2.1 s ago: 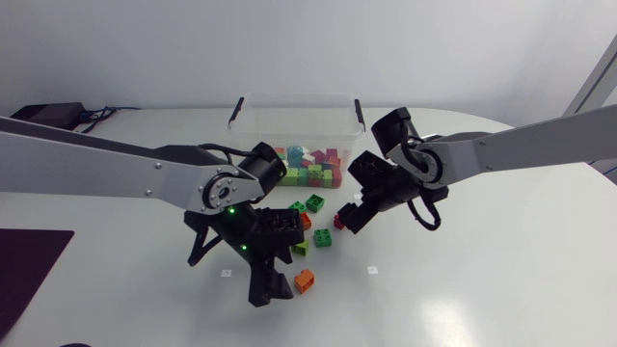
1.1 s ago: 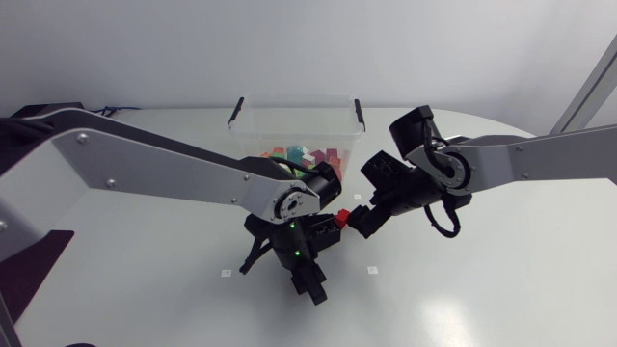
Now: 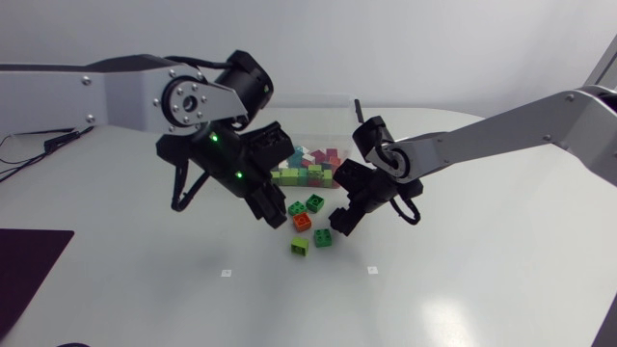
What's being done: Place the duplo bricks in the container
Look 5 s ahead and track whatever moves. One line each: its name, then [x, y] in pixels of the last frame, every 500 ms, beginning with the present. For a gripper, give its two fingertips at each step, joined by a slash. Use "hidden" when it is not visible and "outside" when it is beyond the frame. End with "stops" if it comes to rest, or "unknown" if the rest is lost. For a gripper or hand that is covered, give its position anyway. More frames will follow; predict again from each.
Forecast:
orange duplo brick: hidden hidden [265, 122] [269, 132] [277, 161] [279, 168] [279, 168] [279, 168] [279, 168] hidden hidden
red duplo brick: hidden hidden [346, 195] [339, 167] hidden [322, 104] [322, 104] [329, 135] [334, 156] stops
robot's left gripper: [276, 212]/[282, 220] [271, 156]/[277, 162] [268, 117]/[274, 122] [267, 100]/[278, 106] [255, 101]/[280, 124] [260, 141]/[275, 178] [282, 192]/[284, 235] [296, 224]/[286, 268] [301, 234]/[287, 271] [305, 244]/[293, 272] [303, 253]/[300, 262]
robot's right gripper: [332, 231]/[351, 210] [338, 227]/[346, 218] [342, 202]/[350, 193] [336, 181]/[345, 172] [329, 123]/[341, 116] [321, 113]/[332, 108] [317, 103]/[327, 99] [309, 102]/[337, 93] [329, 106]/[364, 94] [345, 163]/[378, 147] [338, 226]/[358, 196]

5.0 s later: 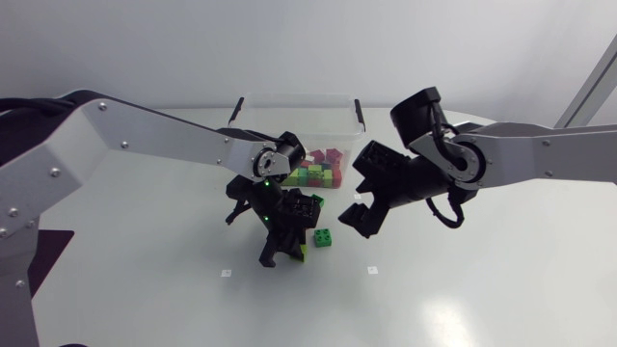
lime duplo brick: [299, 252] [291, 232] [280, 178] [270, 141] [261, 103] [269, 147] [277, 148] stops
green duplo brick: [323, 237] [323, 237] [323, 237] [324, 237] [325, 237] [326, 211] [319, 154] [314, 108] [315, 89] [328, 161] [335, 167]
robot's left gripper: [303, 253]/[300, 262] [297, 232]/[295, 241] [281, 174]/[282, 183] [263, 121]/[268, 128] [263, 102]/[268, 107] [259, 101]/[273, 113] [253, 108]/[274, 133] [266, 155]/[275, 191] [277, 199]/[283, 232] [286, 217]/[293, 250] [291, 215]/[303, 244]
robot's right gripper: [338, 226]/[358, 196] [336, 244]/[341, 209] [329, 252]/[329, 218] [325, 248]/[325, 224] [329, 248]/[329, 236] [332, 229]/[332, 215] [321, 171]/[325, 158] [313, 122]/[321, 112] [313, 101]/[322, 94] [307, 116]/[332, 98] [319, 125]/[347, 104]

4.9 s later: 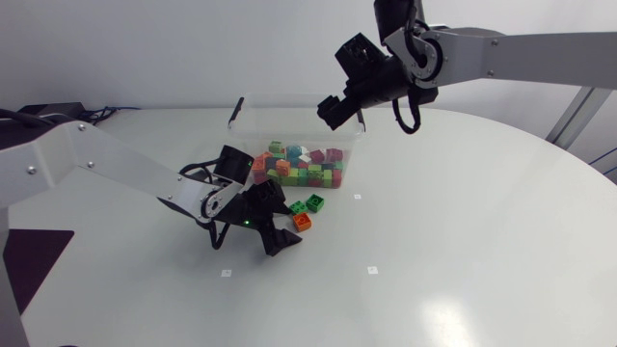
orange duplo brick: [302, 222] [302, 222] [301, 223] [281, 229] [255, 209] [235, 185] [233, 171] [228, 134] [229, 115] [236, 103] [256, 100]
green duplo brick: [315, 202] [315, 202] [315, 202] [315, 202] [315, 202] [315, 202] [315, 202] [315, 202] [315, 201] [316, 200] [322, 183]
robot's left gripper: [290, 216]/[301, 246] [294, 217]/[304, 241] [298, 225]/[302, 236] [279, 232]/[283, 244] [255, 212]/[259, 224] [234, 188]/[240, 200] [233, 174]/[239, 185] [228, 156]/[234, 167] [230, 119]/[237, 129] [234, 108]/[241, 118] [255, 104]/[262, 112]
robot's right gripper: [316, 120]/[345, 98] [330, 139]/[358, 117] [334, 161]/[361, 138] [315, 188]/[341, 163] [308, 216]/[332, 189] [313, 222]/[335, 199] [317, 226]/[338, 205] [313, 220]/[332, 201] [313, 210]/[326, 197] [311, 208]/[319, 200] [318, 195]/[326, 187]

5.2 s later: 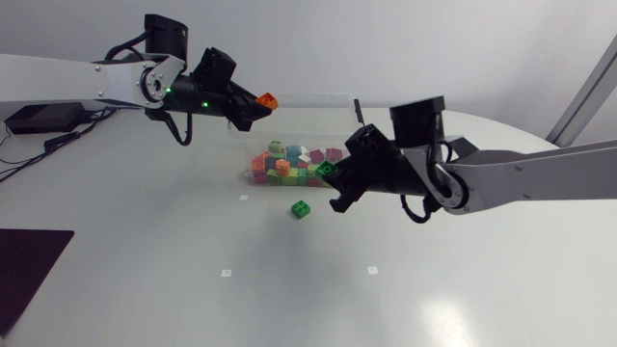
orange duplo brick: [267, 102] [309, 157] [316, 162] stops
green duplo brick: [326, 172] [337, 128] [329, 93] [328, 120] [327, 147] [327, 162] stops
green duplo brick: [301, 209] [301, 209] [301, 209] [301, 209] [301, 209] [301, 209] [301, 209] [303, 209] [299, 192] [290, 164] [286, 128]
robot's left gripper: [265, 108]/[272, 115] [258, 108]/[277, 128] [260, 146]/[276, 177] [280, 188]/[292, 221] [289, 204]/[301, 237] [290, 200]/[305, 230] [293, 204]/[306, 225] [296, 211]/[302, 221] [291, 210]/[297, 220] [276, 176]/[284, 186] [277, 132]/[285, 142]
robot's right gripper: [323, 183]/[332, 174] [334, 141]/[345, 132] [325, 106]/[337, 98] [316, 101]/[327, 95] [307, 103]/[317, 97] [314, 92]/[345, 76] [381, 102]/[421, 83] [430, 122]/[477, 102] [474, 140]/[532, 123] [494, 166]/[558, 152] [491, 185]/[553, 172]

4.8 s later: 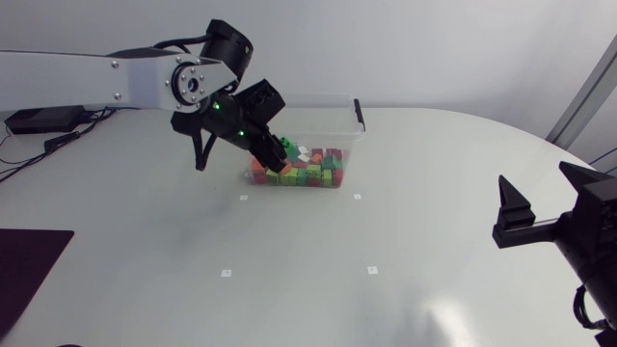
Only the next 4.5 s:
green duplo brick: [285, 147] [287, 99] [288, 98] [290, 106] [288, 120] [281, 154] stops
robot's left gripper: [277, 151]/[285, 161] [278, 104]/[288, 113] [279, 103]/[287, 111] [282, 112]/[290, 120] [277, 117]/[292, 129] [253, 84]/[281, 106] [183, 52]/[224, 78] [93, 92]/[148, 113] [63, 157]/[123, 172] [75, 201]/[131, 208]
robot's right gripper: [491, 181]/[555, 168] [485, 193]/[547, 181] [481, 206]/[543, 194] [486, 210]/[548, 200] [479, 217]/[540, 206] [477, 218]/[538, 206] [476, 216]/[534, 208] [481, 215]/[538, 210] stops

